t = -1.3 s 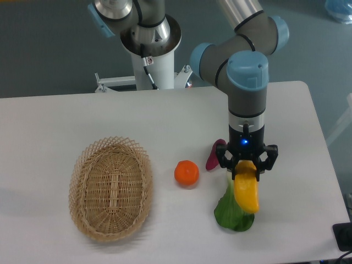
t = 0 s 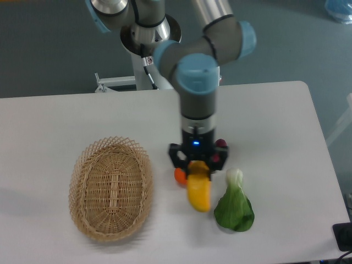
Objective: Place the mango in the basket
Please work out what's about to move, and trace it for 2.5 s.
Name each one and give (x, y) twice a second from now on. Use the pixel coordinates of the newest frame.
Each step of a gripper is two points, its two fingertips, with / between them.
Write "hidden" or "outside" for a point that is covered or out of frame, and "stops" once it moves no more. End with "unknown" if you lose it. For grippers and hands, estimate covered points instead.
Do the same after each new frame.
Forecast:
yellow mango: (199, 186) (146, 183) (116, 191) (113, 193) (117, 192) (117, 192)
black robot gripper: (186, 178)/(211, 179) (136, 174)/(158, 176) (108, 178)/(129, 184) (102, 181)/(130, 188) (108, 180)/(141, 188) (140, 172)/(175, 178)

